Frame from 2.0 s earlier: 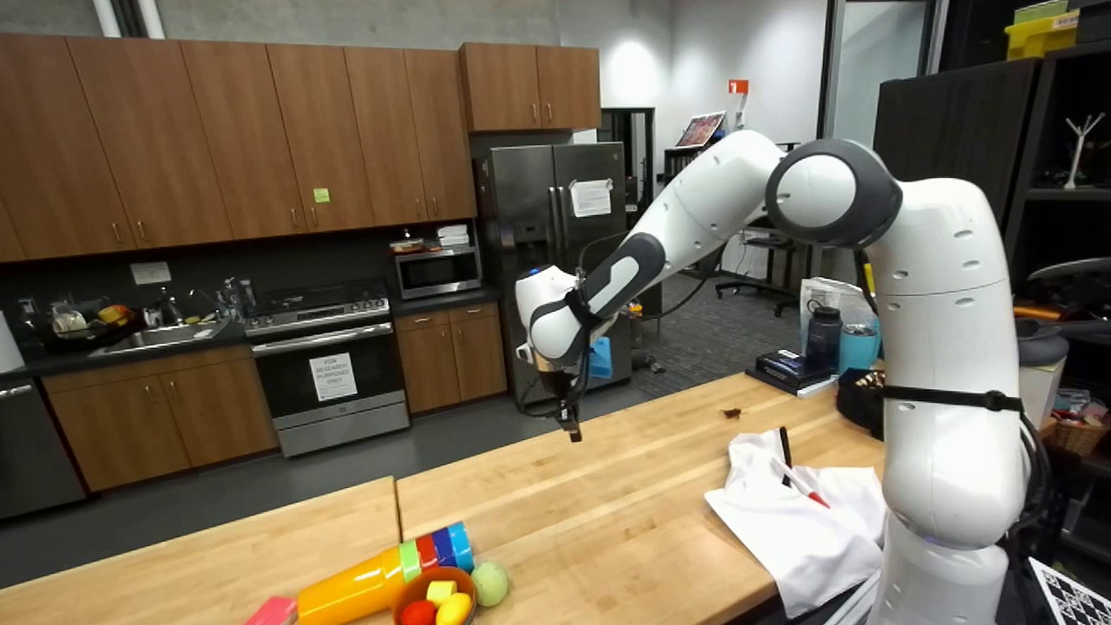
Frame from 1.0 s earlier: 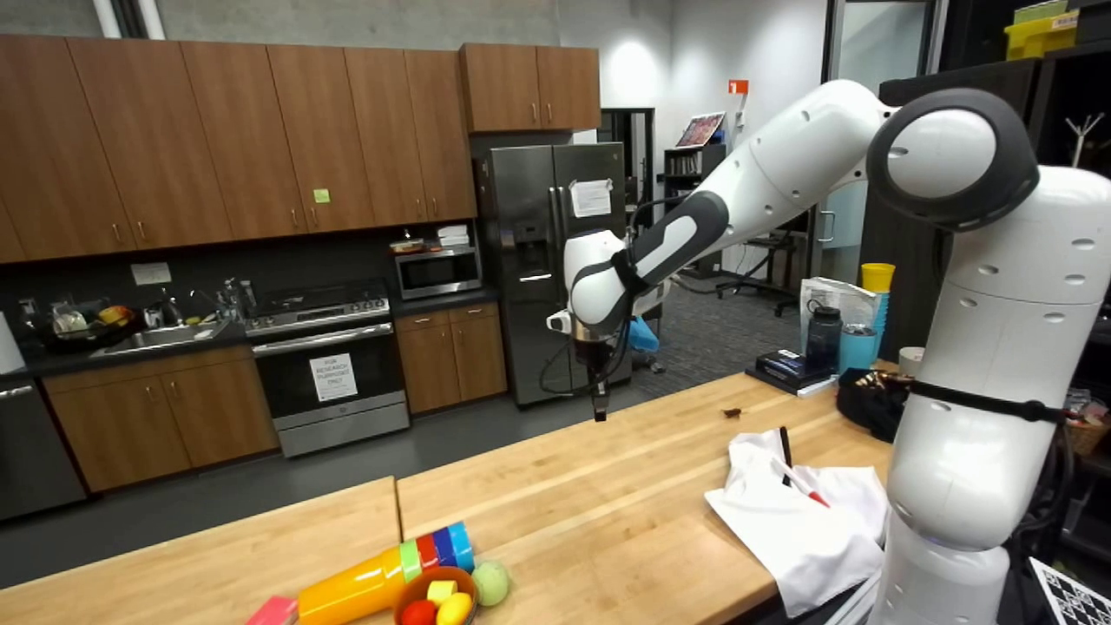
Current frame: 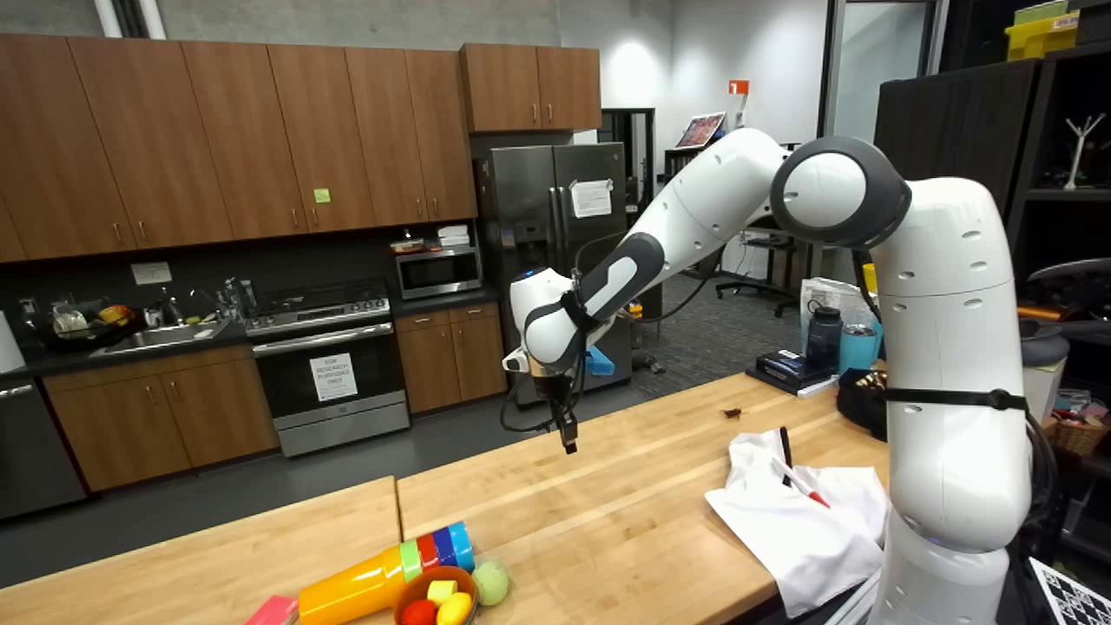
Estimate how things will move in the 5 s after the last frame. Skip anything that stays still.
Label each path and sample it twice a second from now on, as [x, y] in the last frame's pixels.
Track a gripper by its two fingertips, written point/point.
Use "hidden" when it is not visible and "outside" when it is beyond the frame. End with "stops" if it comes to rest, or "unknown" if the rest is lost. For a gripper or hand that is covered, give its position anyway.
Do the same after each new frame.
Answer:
stack of colorful cups: [385, 576] [385, 576] [385, 576] [385, 576] [385, 576] [385, 576] [380, 583] [388, 591] [382, 592] [367, 591] [337, 603]
gripper: [569, 446]/[572, 453] [536, 460]/[552, 473] [497, 501]/[529, 505] [489, 505]/[522, 504] [458, 499]/[494, 506] [460, 498]/[496, 506] [447, 535]/[484, 547] [467, 579]/[502, 606] [510, 561]/[541, 595] [509, 545]/[541, 579] [503, 557]/[534, 590]

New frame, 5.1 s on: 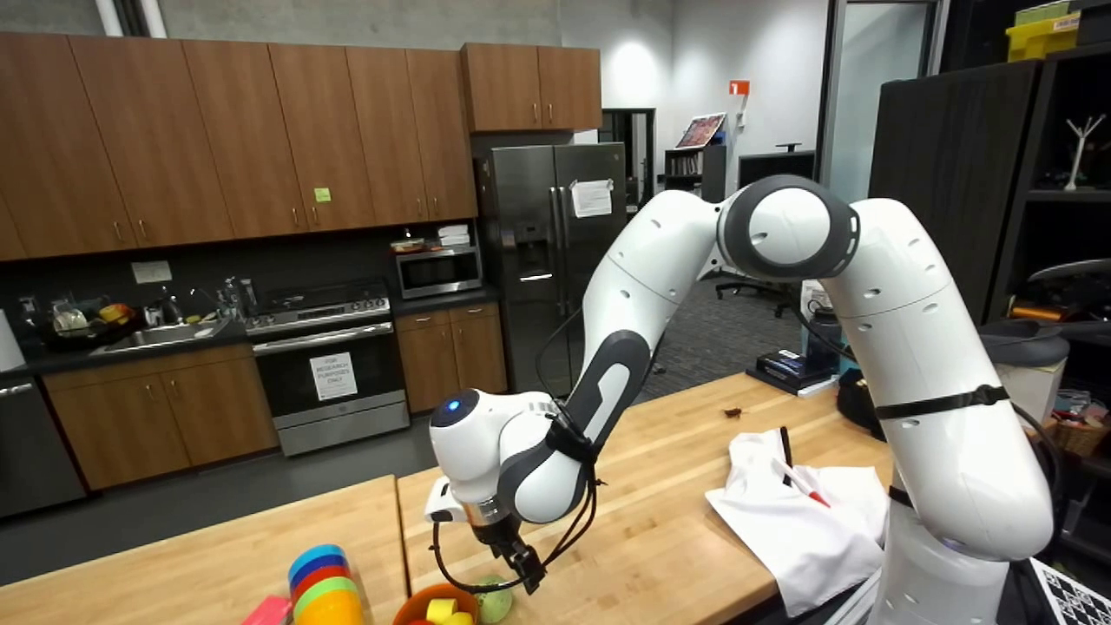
stack of colorful cups: [328, 608] [302, 614] [290, 616] [288, 615] [299, 613] [318, 609] [339, 604] [354, 602] [369, 600] [377, 599] [381, 598]
pink block: [267, 616] [249, 622] stops
gripper: [501, 555]/[532, 587] [456, 520]/[497, 538] [377, 525]/[429, 527] [329, 558]/[387, 545] [265, 564]/[330, 546] [261, 568]/[326, 554] [288, 567]/[349, 556] [322, 578]/[379, 561] [353, 575]/[404, 554] [368, 570]/[396, 558] [372, 568]/[395, 559]

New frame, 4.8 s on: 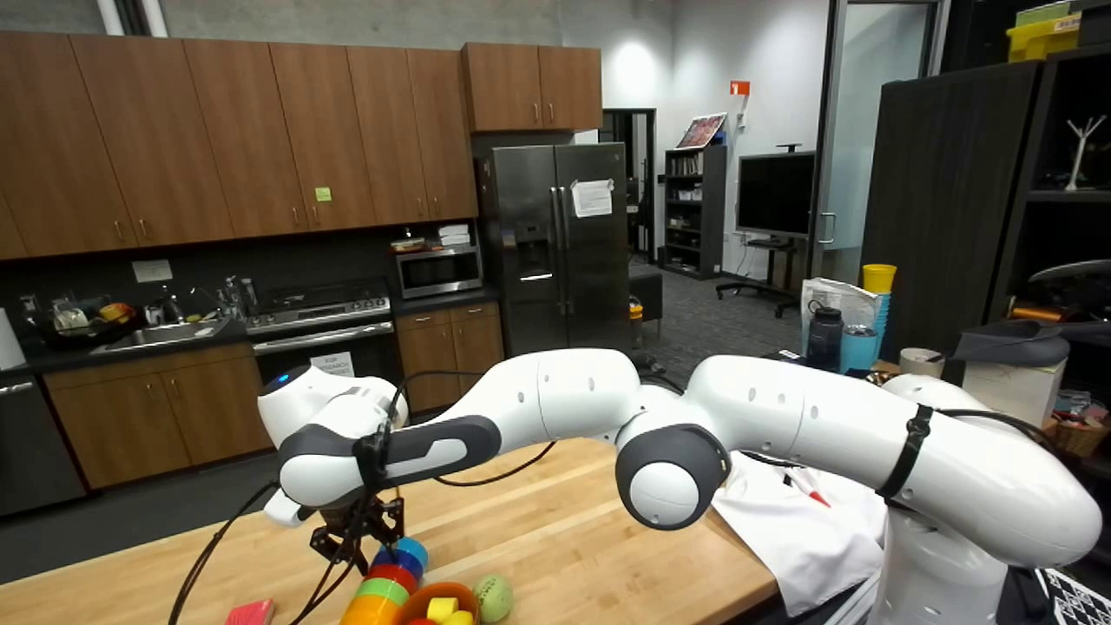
stack of colorful cups: [378, 599] [384, 597] [384, 601] [384, 603] [382, 604] [375, 609] [368, 612] [354, 617] [336, 622] [319, 623] [303, 623]
pink block: [248, 621] [248, 621] [248, 621] [248, 621] [248, 621] [248, 621] [247, 623] [242, 619] [235, 613] [230, 609] [229, 607]
gripper: [369, 569]/[396, 558] [371, 573]/[407, 559] [369, 585]/[421, 563] [376, 582]/[423, 564] [386, 573]/[418, 567] [388, 571]/[410, 573] [388, 575]/[401, 578] [386, 574]/[386, 574] [392, 597]/[392, 597] [398, 610]/[404, 618] [395, 601]/[405, 616]

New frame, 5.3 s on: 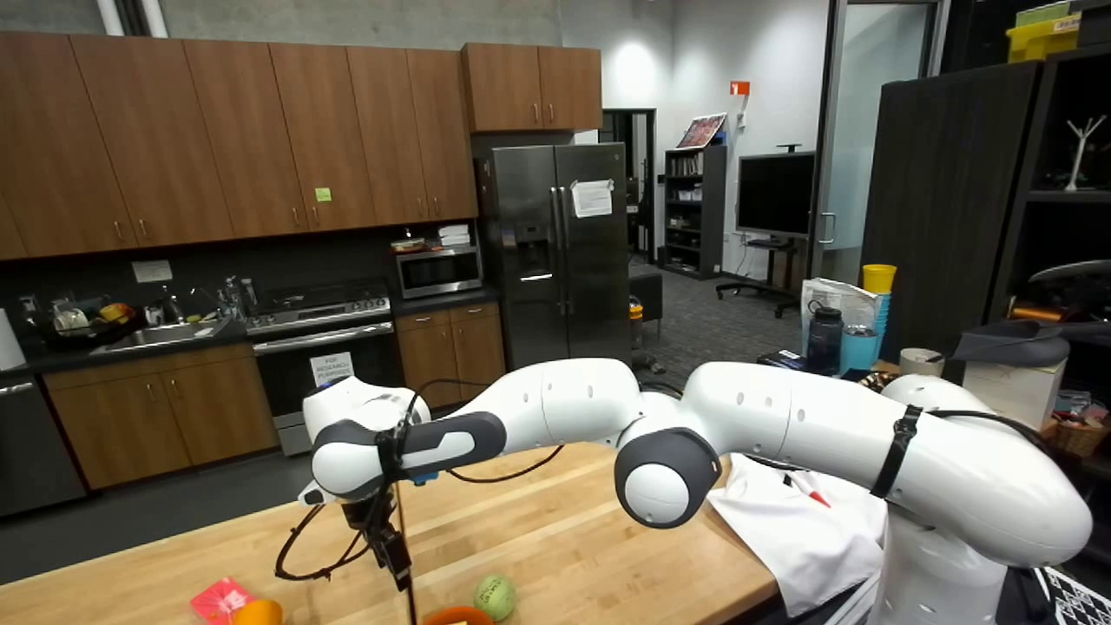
stack of colorful cups: [292, 623] [277, 623] [276, 623] [276, 623] [282, 623] [291, 623] [303, 623] [313, 623] [325, 623] [335, 623] [342, 621]
gripper: [389, 566]/[407, 587] [369, 530]/[406, 539] [349, 550]/[400, 543] [322, 550]/[379, 537] [286, 549]/[346, 548] [254, 591]/[322, 587] outside/[323, 623] outside outside/[357, 607] [315, 603]/[350, 592] [339, 585]/[342, 584]

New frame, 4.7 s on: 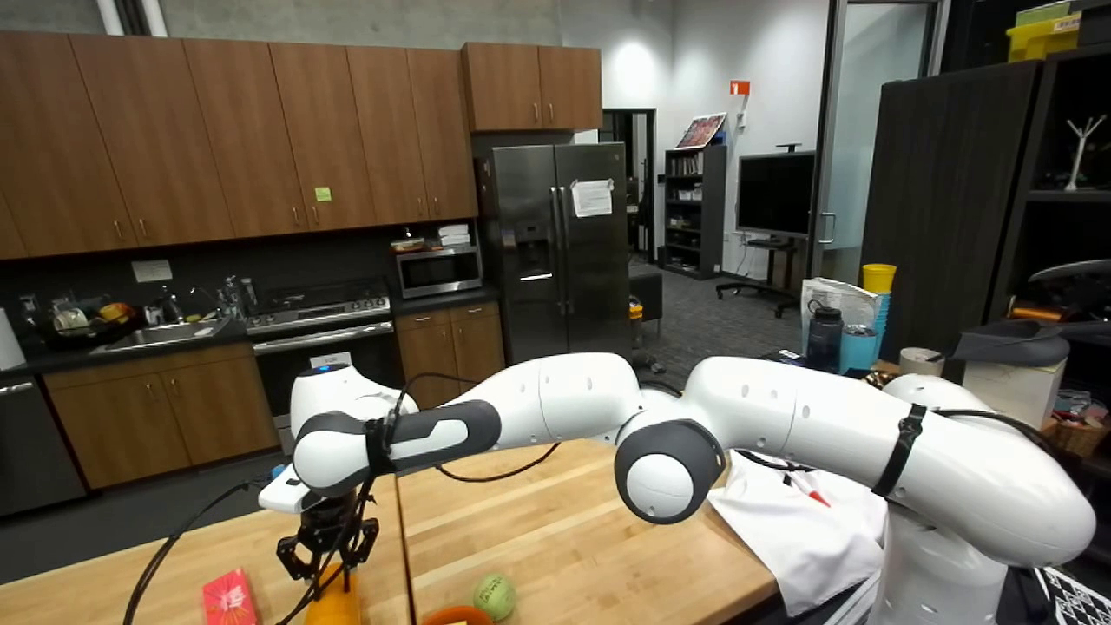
stack of colorful cups: [337, 623] [345, 620] [361, 623] [356, 623] [338, 623] [307, 623] [278, 623] hidden hidden hidden hidden
gripper: [321, 596]/[347, 588] [343, 582]/[345, 582] [369, 579]/[399, 567] [366, 582]/[419, 556] [349, 575]/[403, 549] [314, 567]/[371, 541] [274, 616]/[336, 580] outside outside outside outside

